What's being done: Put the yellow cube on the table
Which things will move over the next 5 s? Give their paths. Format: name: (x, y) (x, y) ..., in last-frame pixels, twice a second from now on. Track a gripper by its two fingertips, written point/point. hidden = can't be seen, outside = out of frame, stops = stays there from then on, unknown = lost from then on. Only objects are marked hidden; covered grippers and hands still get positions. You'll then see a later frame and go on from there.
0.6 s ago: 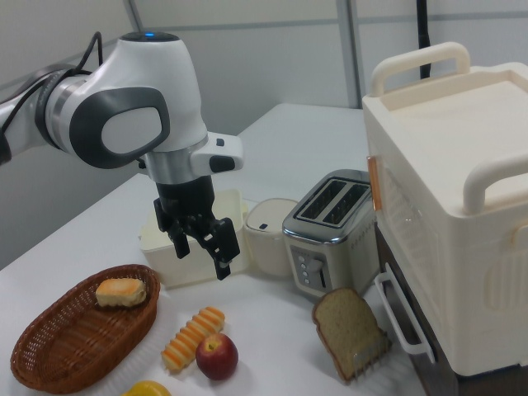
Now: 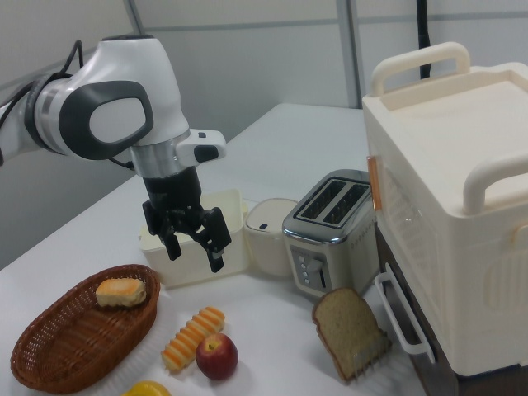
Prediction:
gripper: (218, 269)/(179, 259) (215, 289)/(184, 269) (298, 365)/(277, 320) outside/(322, 371) outside outside outside outside outside outside outside

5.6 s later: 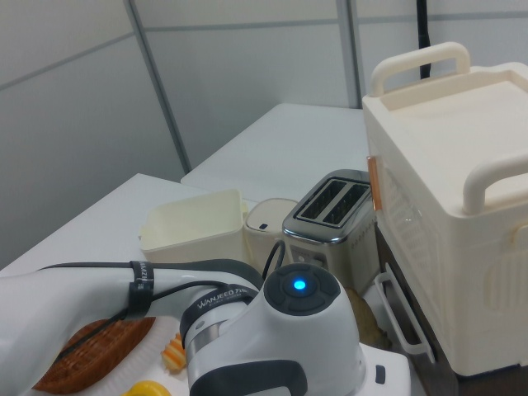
yellow cube: hidden hidden hidden hidden (266, 315) (263, 311) (264, 310) (276, 312) (284, 314) stops
gripper: outside outside outside (320, 376)/(302, 349) (276, 324)/(263, 304) (277, 320)/(264, 302) (276, 317)/(256, 294) (277, 316)/(255, 293) (258, 315)/(228, 298) (226, 305)/(191, 287) (230, 301)/(195, 281)

